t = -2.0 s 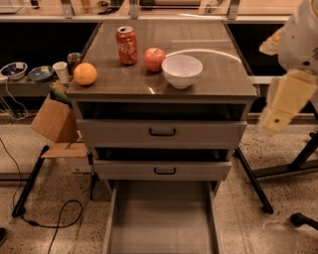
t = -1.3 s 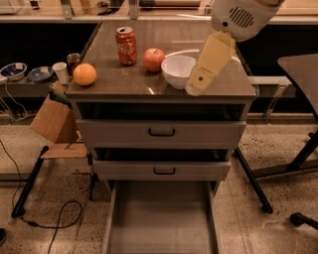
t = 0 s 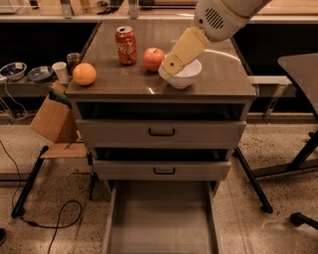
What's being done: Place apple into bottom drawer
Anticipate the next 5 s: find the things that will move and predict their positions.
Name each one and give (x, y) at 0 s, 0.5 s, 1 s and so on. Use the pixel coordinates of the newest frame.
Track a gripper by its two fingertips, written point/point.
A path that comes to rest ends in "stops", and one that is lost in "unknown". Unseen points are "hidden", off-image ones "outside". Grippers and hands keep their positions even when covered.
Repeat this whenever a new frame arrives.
robot gripper: (163, 74)/(171, 70) (149, 69)/(160, 64) (129, 58)/(145, 53) (118, 51)/(140, 45) (120, 50)/(148, 42) (123, 52)/(157, 41) (129, 57)/(170, 42) (128, 60)/(171, 45) (129, 65)/(173, 49) (132, 71)/(172, 55) (139, 71)/(166, 58)

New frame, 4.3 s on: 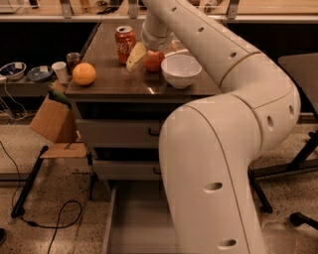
red apple: (154, 60) (154, 59) (153, 59) (158, 46) (170, 33) (186, 41) (205, 65) (212, 99) (199, 124) (184, 141) (174, 149)
robot gripper: (129, 69)/(174, 53) (137, 72)/(168, 58) (142, 69)/(161, 59) (146, 57)/(165, 47) (158, 45)/(175, 36) (174, 54)/(190, 44) (192, 77)/(206, 66) (199, 111)/(210, 98) (189, 138)/(197, 124) (176, 157)/(183, 143) (168, 164)/(175, 150)

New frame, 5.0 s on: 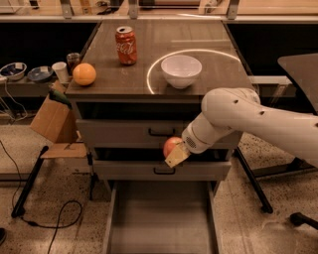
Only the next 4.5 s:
red apple: (174, 149) (171, 164) (172, 183) (172, 197) (169, 206) (166, 214) (164, 219) (166, 221) (168, 222) (181, 244)
robot gripper: (168, 164)/(175, 150) (166, 179)/(172, 165) (167, 197)/(173, 183) (167, 211)/(172, 198) (163, 217)/(169, 205) (160, 222)/(166, 212) (158, 226)/(164, 216) (160, 227)/(166, 218) (162, 228)/(168, 219) (161, 227)/(172, 213)

